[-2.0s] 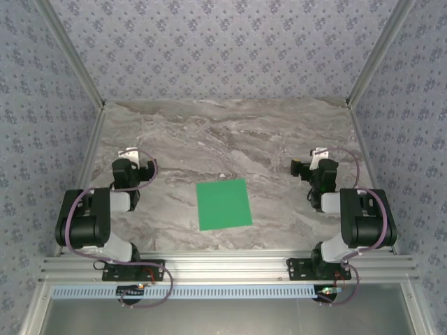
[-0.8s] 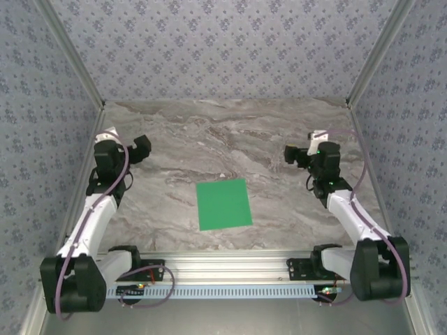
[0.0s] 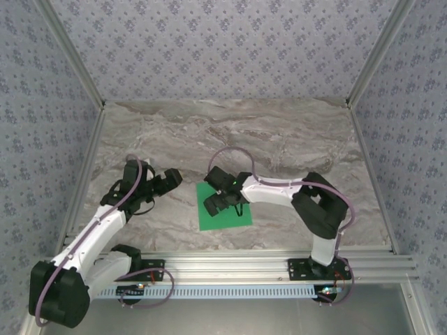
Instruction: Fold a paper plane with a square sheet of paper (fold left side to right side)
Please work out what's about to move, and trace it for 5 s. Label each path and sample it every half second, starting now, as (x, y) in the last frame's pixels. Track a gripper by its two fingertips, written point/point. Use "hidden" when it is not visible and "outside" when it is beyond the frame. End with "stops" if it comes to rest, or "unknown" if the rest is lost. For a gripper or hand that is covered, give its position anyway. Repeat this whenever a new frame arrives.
green paper sheet: (223, 204) (226, 199) (231, 188) (231, 188) (231, 188) (231, 187) (230, 181) (229, 169) (221, 161) (222, 161) (223, 182)
robot's left gripper: (160, 188)/(178, 177) (158, 190)/(177, 178) (178, 189)/(194, 179) (206, 193)/(220, 184) (211, 196)/(224, 188) (211, 195)/(220, 190) (209, 194)/(218, 189) (182, 171)/(192, 161) (194, 160)/(201, 158) (204, 157)/(204, 157) (207, 177)/(208, 177)
robot's right gripper: (213, 207)/(233, 194) (216, 195)/(237, 186) (218, 180)/(240, 174) (232, 171)/(254, 167) (231, 176)/(253, 171) (224, 182)/(246, 177) (226, 188)/(237, 185) (223, 179)/(228, 179) (221, 164)/(223, 162) (224, 161)/(230, 158) (250, 174)/(264, 176)

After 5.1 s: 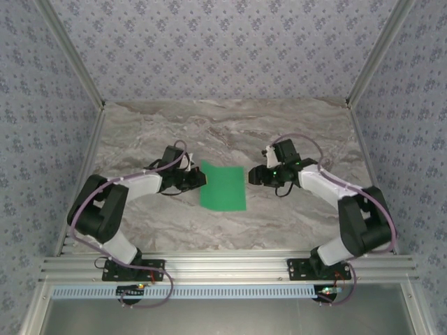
green paper sheet: (223, 188) (227, 187) (231, 185) (232, 185) stops
robot's left gripper: (206, 182)/(206, 182) (203, 183)/(209, 180) (223, 174)/(232, 169) (227, 177)/(231, 175) (226, 177)/(229, 175) (216, 181)/(227, 177) (224, 184)/(231, 182) stops
robot's right gripper: (248, 180)/(259, 181) (236, 187)/(241, 187) (237, 186)/(243, 187) (233, 170)/(242, 174) (235, 178)/(236, 178) (244, 182)/(244, 182) (245, 183)/(247, 184) (251, 175)/(259, 176) (253, 178)/(261, 180) stops

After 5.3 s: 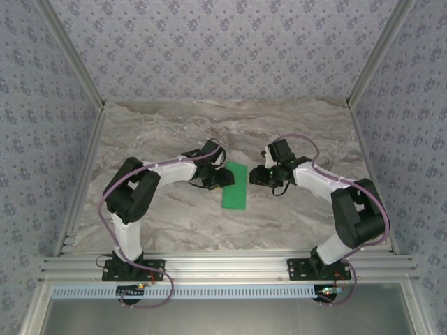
robot's left gripper: (222, 186)/(231, 184) (222, 186)/(231, 184) (222, 186)/(231, 184) (219, 182)/(230, 180) (234, 177)/(237, 176) (228, 187)/(231, 186) (220, 184)/(223, 183) (231, 186)/(234, 186) (231, 188)/(234, 187) (231, 188)/(234, 188) (226, 200)/(229, 200)
robot's right gripper: (251, 180)/(259, 182) (249, 181)/(254, 182) (242, 189)/(244, 189) (242, 190)/(245, 190) (242, 190)/(244, 190) (242, 190)/(244, 190) (242, 190)/(243, 190) (241, 190)/(243, 190) (241, 183)/(243, 183) (235, 174)/(236, 175) (234, 176)/(236, 176)

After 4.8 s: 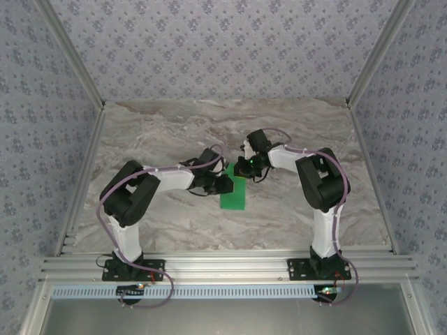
robot's left gripper: (229, 191)/(232, 191) (224, 212)/(227, 212) (224, 190)/(228, 190) (227, 195)/(231, 195) (228, 196)/(231, 195) (228, 196)/(231, 195) (234, 184)/(238, 183) (229, 183)/(233, 182) (227, 169)/(230, 168) (225, 163)/(229, 162) (210, 154)/(216, 152)
robot's right gripper: (235, 175)/(236, 176) (234, 176)/(236, 176) (234, 176)/(235, 176) (234, 176)/(235, 176) (235, 161)/(242, 161) (238, 203)/(241, 203) (240, 203)/(241, 203) (240, 203)/(241, 203) (240, 203)/(242, 203) (240, 202)/(241, 202) (238, 200)/(245, 200)

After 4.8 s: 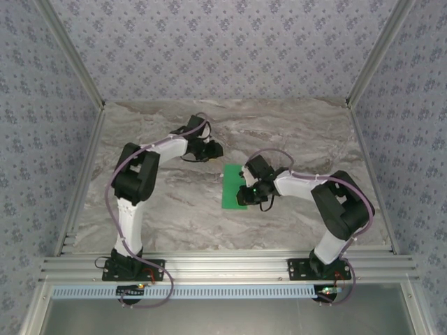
robot's left gripper: (217, 157)/(222, 155) (219, 159)/(224, 156) (223, 167)/(228, 164) (228, 174)/(233, 171) (228, 180)/(233, 178) (228, 182)/(233, 180) (228, 183)/(233, 181) (227, 183)/(233, 181) (214, 174)/(224, 172) (227, 197)/(238, 200) (236, 196)/(247, 200)
robot's right gripper: (239, 203)/(241, 203) (244, 181)/(254, 181) (249, 172)/(263, 176) (247, 177)/(258, 182) (245, 180)/(255, 185) (241, 184)/(250, 188) (239, 185)/(249, 189) (238, 184)/(246, 187) stops

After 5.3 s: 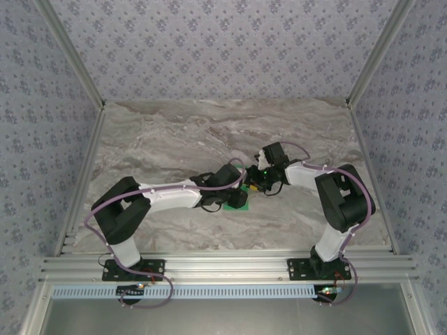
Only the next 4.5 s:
robot's left gripper: (237, 196)/(244, 199) (240, 196)/(240, 196) (232, 194)/(232, 194) (228, 191)/(228, 191) stops
robot's right gripper: (239, 182)/(246, 186) (238, 181)/(247, 186) (246, 183)/(251, 185) (245, 202)/(249, 203) (247, 203)/(249, 203) (247, 202)/(250, 202) (244, 206)/(246, 206) stops

